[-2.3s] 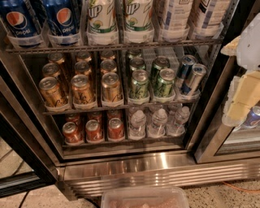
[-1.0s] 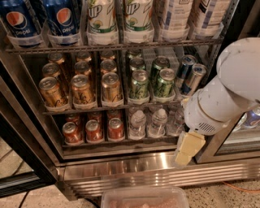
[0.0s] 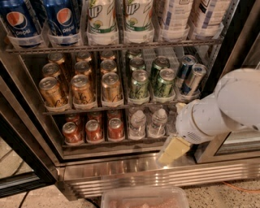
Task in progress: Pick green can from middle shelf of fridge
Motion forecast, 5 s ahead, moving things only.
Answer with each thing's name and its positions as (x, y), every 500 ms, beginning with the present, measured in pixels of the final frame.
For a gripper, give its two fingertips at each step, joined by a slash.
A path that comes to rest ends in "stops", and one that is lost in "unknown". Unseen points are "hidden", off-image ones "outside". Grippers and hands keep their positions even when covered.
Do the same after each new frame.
robot gripper: (160, 165)/(177, 105) (145, 146)/(174, 94) (130, 127)/(172, 82) (129, 121)/(173, 81) (128, 115)/(175, 79) (125, 116)/(172, 79) (124, 117)/(171, 78) (126, 122)/(176, 81) (128, 126)/(181, 84) (128, 125)/(178, 87) (123, 118)/(163, 88)

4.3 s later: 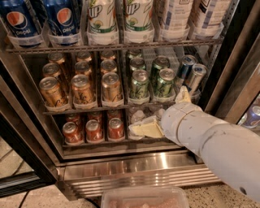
robot gripper: (129, 128)/(183, 86) (125, 120)/(168, 88) (120, 113)/(153, 89) (121, 111)/(152, 89) (124, 106)/(148, 89) (126, 102)/(150, 86) (126, 100)/(152, 84) (125, 99)/(153, 84) (125, 97)/(153, 83) (124, 94)/(152, 81) (124, 92)/(152, 80)

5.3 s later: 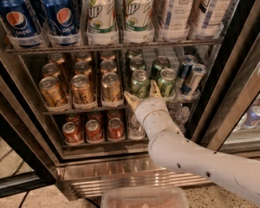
green soda can: (139, 85) (139, 85) (139, 85) (139, 85) (139, 86) (138, 85) (139, 82) (142, 83) (145, 84) (151, 95) (152, 103)
green soda can: (137, 72) (137, 72) (137, 72) (137, 72) (137, 72) (137, 72) (137, 72) (137, 74) (138, 77) (138, 84) (138, 86)
green soda can: (134, 61) (134, 61) (134, 61) (134, 61) (134, 61) (134, 61) (134, 61) (134, 62) (134, 62) (135, 69) (136, 72)
robot gripper: (125, 92)/(152, 80) (125, 91)/(152, 80) (125, 89)/(152, 78) (126, 88)/(151, 79) (125, 88)/(149, 80) (125, 87)/(149, 79) (126, 84)/(151, 76) (129, 85)/(154, 77) (131, 87)/(157, 78) (137, 97)/(165, 88) (138, 106)/(167, 95)

